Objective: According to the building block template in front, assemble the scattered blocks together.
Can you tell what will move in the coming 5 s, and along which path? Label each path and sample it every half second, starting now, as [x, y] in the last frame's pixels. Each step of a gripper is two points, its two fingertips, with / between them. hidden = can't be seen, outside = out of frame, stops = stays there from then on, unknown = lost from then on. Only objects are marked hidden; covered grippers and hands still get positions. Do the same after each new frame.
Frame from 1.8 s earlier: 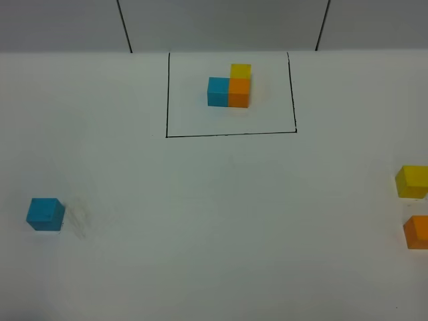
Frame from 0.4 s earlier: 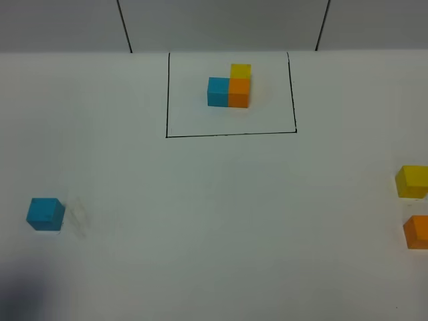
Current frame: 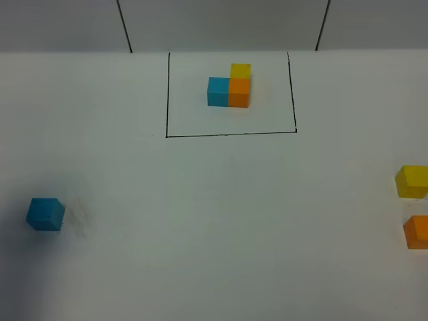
blue cube: [45, 214] [45, 214] [45, 214] [45, 214] [45, 214] [85, 186] [151, 140] [210, 165] [220, 193] [221, 199] [221, 199]
left gripper: outside [45, 194]/[51, 173] [54, 200]/[61, 178] [56, 205]/[65, 184] [58, 214]/[68, 193] [96, 196]/[102, 172] [154, 157]/[154, 127] [212, 186]/[215, 155] [224, 217]/[225, 185] [224, 226]/[225, 194] [186, 201]/[190, 169]

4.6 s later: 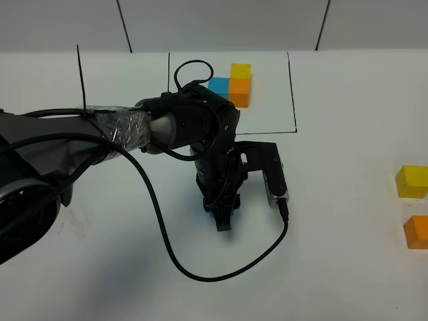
left gripper: [224, 226]/[225, 194] [177, 195]/[182, 162] [129, 164]/[138, 131] [82, 133]/[94, 99] outside outside outside outside outside outside outside

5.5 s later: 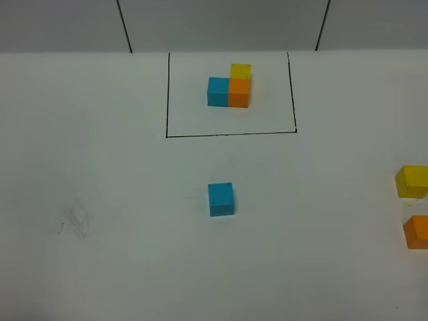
orange cube: [420, 232] [420, 232] [420, 232] [420, 232] [420, 232] [419, 232] [419, 232] [389, 220] [339, 201] [292, 189] [261, 189]
right gripper: outside outside outside outside [418, 225]/[421, 195] [414, 231]/[415, 204] [410, 237]/[410, 212] [377, 232]/[382, 205] [331, 221]/[336, 191] [294, 215]/[291, 183] [270, 215]/[263, 182]

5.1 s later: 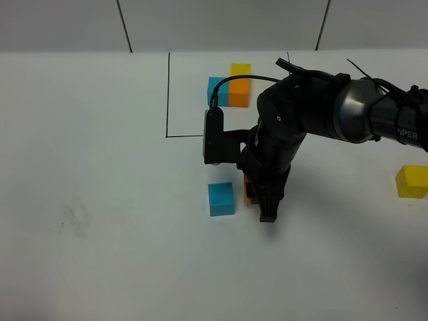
orange cube: [256, 189] [252, 192] [249, 197] [245, 196] stops
yellow cube: [413, 181] [413, 181] [413, 181] [413, 181] [413, 181] [413, 181] [413, 181] [413, 181] [413, 181] [401, 167] [388, 152]
right gripper: [266, 215]/[259, 182] [265, 219]/[255, 184] [264, 224]/[253, 188] [260, 221]/[249, 187] [286, 188]/[274, 157] [313, 155]/[300, 125] [340, 121]/[326, 93] [396, 142]/[391, 114] [403, 171]/[426, 166] [392, 163]/[417, 160] [379, 150]/[404, 149]

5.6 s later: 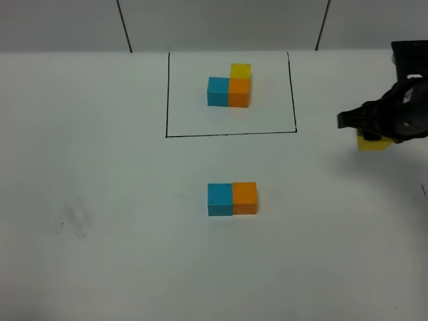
yellow cube: [374, 135] [299, 140] [262, 148] [247, 156] [247, 167] [246, 171] [244, 176] stops
right gripper: [364, 136]/[391, 136] [285, 137]/[315, 137] [247, 146]/[277, 146] [232, 155]/[261, 154] [233, 165]/[262, 164] [232, 169]/[261, 169] [230, 176]/[259, 175] [230, 177]/[259, 177] [215, 149]/[291, 139] [334, 43]/[401, 33] outside

